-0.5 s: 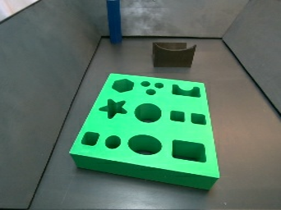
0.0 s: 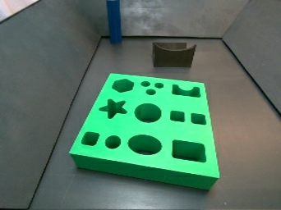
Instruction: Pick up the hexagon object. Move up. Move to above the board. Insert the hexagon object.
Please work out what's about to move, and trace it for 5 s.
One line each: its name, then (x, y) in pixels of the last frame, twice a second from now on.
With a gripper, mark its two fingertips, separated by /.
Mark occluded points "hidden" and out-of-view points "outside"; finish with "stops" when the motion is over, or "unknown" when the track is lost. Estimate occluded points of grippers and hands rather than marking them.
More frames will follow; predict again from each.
blue hexagonal prism: (114, 21) (115, 21) (116, 20) (117, 20) (118, 19) (119, 18) (118, 15) (117, 8) hidden (112, 1) (113, 2)
gripper: outside outside (129, 5)/(106, 6) (124, 15)/(111, 16) (123, 15)/(113, 16) (123, 13)/(113, 14) (123, 4)/(113, 5) outside outside outside outside

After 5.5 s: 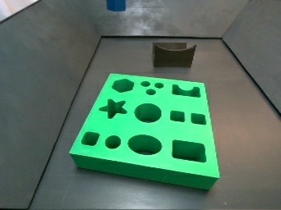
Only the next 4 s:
blue hexagonal prism: (116, 5) (118, 7) (123, 11) (125, 15) (122, 21) (127, 29) (124, 48) (124, 51) (123, 54)
gripper: outside outside outside outside outside (141, 16)/(121, 14) (137, 43)/(119, 41) (134, 46)/(117, 44) (134, 47)/(116, 45)

